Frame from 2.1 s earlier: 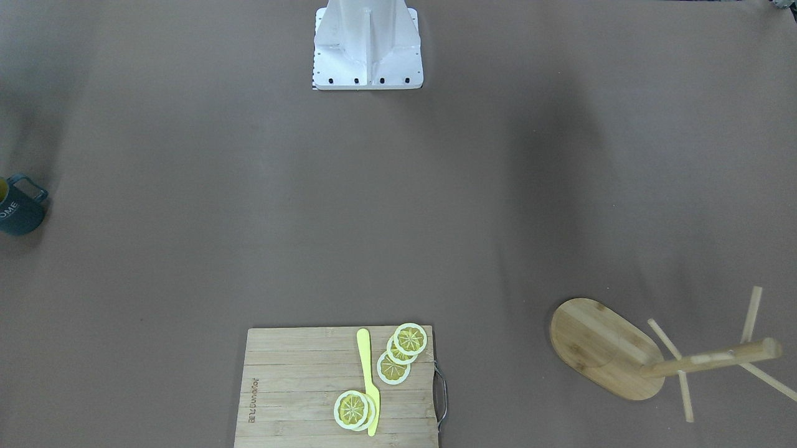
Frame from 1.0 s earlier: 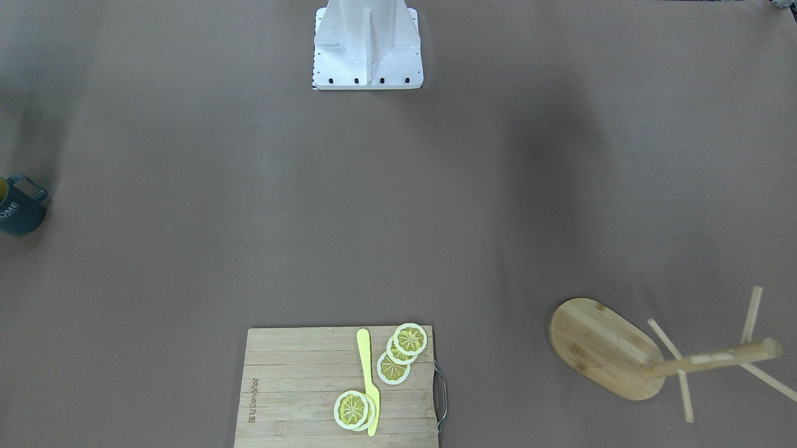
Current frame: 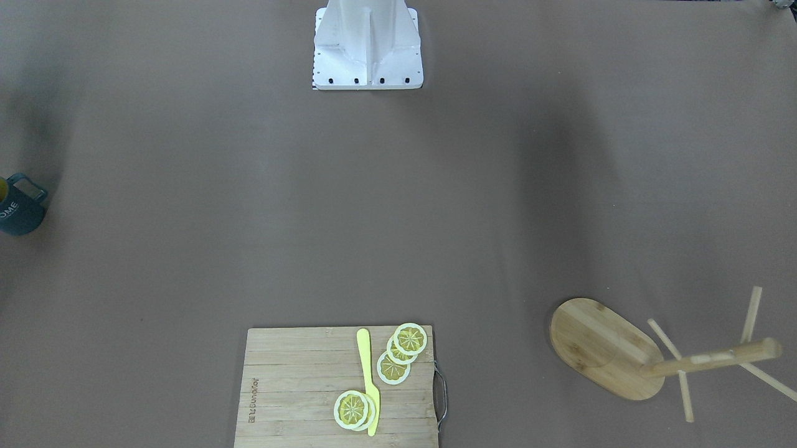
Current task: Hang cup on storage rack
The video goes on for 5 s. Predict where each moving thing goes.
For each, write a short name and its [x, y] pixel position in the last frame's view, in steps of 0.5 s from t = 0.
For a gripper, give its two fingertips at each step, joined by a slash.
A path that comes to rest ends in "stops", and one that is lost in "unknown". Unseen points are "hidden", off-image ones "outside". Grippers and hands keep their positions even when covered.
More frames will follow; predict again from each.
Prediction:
blue mug: [15, 205] [15, 205] [15, 205] [15, 205] [15, 205] [15, 205] [16, 210] [25, 223] [65, 236] [162, 234] [234, 223]
robot's right gripper: outside outside outside outside outside outside outside outside [16, 235]/[13, 235] [136, 232]/[134, 232] [235, 223]/[233, 222]

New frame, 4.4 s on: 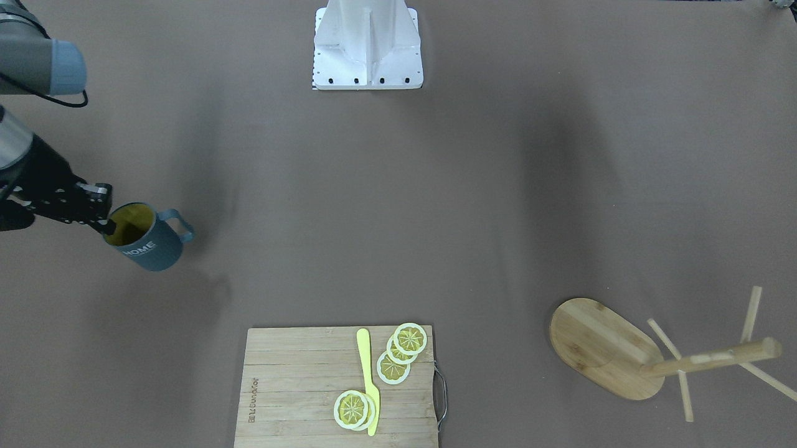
blue mug: [147, 236] [219, 225] [291, 214] [339, 201] [361, 194] [374, 198] [388, 202] stops
robot's left gripper: outside outside outside outside outside outside outside outside/[772, 174] [752, 201]/[699, 170] [684, 209]/[637, 177] [611, 215]/[568, 186]
robot's right gripper: [107, 231]/[105, 231] [218, 226]/[216, 226] [284, 204]/[282, 203] [333, 176]/[331, 175] [373, 178]/[372, 177] [389, 184]/[376, 174] [375, 189]/[338, 166] [295, 221]/[251, 204] [198, 247]/[147, 240] [78, 252]/[19, 253] outside

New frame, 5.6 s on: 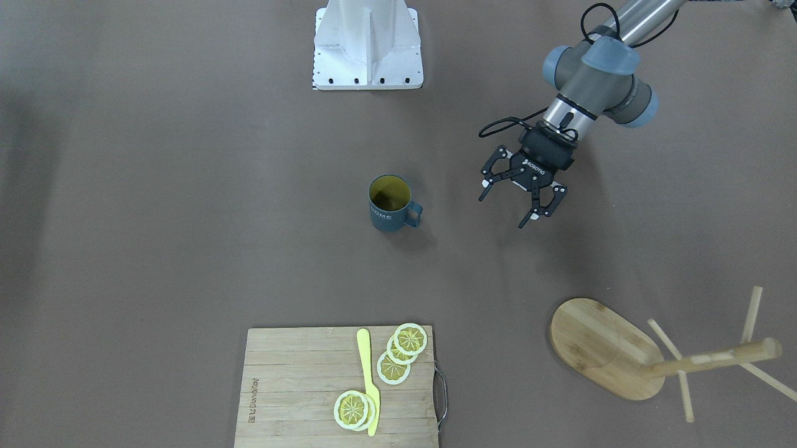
blue mug: [392, 203] [392, 203] [391, 203] [390, 203] [390, 203] [390, 203] [395, 201] [396, 200] [394, 200] [391, 211] [393, 227]
robot's left gripper: [521, 225]/[484, 200] [474, 234]/[441, 210] [444, 225]/[414, 203] [437, 225]/[413, 207] [431, 226]/[413, 212] [427, 229]/[410, 217] [420, 225]/[415, 221] [414, 221]/[413, 220] [412, 221]/[411, 220] [396, 221]/[395, 220] [402, 236]/[401, 236]

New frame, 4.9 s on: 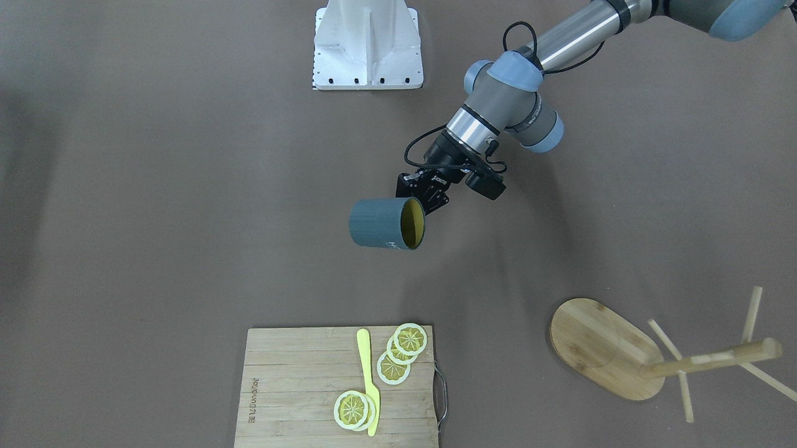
blue mug: [387, 223] [435, 257] [498, 286] [563, 315] [609, 331] [647, 341] [673, 348] [687, 353] [693, 357] [692, 361] [692, 365]
robot's left gripper: [400, 234]/[399, 234] [424, 253]/[424, 253] [463, 276]/[463, 276] [517, 302]/[518, 303] [560, 315]/[562, 316] [598, 324]/[600, 325] [612, 331]/[614, 332] [628, 338]/[630, 339] [636, 333]/[638, 334] [639, 327]/[641, 328] [634, 325]/[636, 327]

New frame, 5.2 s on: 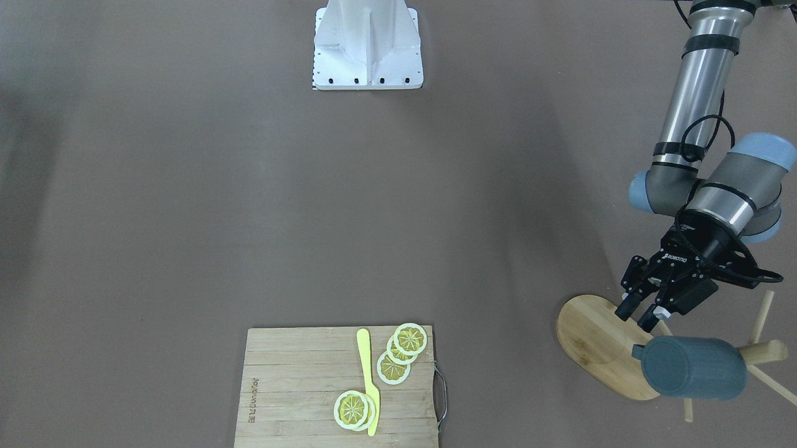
robot's left gripper: [623, 321]/[636, 327] [613, 307]/[651, 325] [608, 292]/[647, 305] [607, 270]/[637, 266] [623, 262]/[622, 233] [642, 272]/[611, 237] [665, 277]/[619, 247] [719, 266]/[665, 239] outside/[761, 228] outside outside

